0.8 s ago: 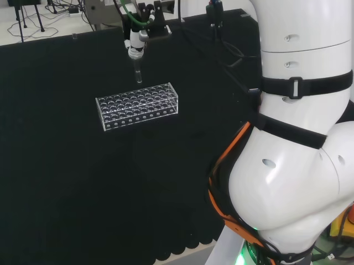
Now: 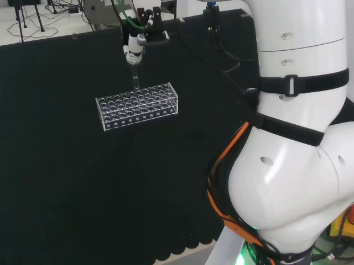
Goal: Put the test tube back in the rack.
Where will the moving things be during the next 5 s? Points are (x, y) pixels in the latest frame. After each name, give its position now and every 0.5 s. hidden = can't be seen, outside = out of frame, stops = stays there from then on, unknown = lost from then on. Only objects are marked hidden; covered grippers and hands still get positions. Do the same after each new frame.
clear test tube: (134, 72) (137, 72) (138, 73) (137, 74) (134, 75) (135, 74) (137, 72) (139, 75) (139, 77) (137, 78) (136, 79)

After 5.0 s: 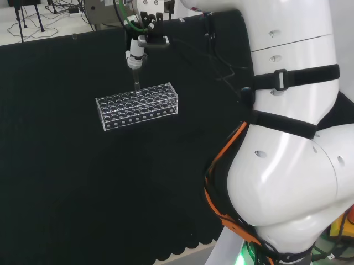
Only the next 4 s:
clear test tube: (136, 79) (136, 82) (137, 84) (138, 86) (139, 89) stops
robot's hand: (139, 62) (138, 65) (140, 68) (142, 70) (143, 73) (142, 77) (141, 81) (138, 78) (137, 74)

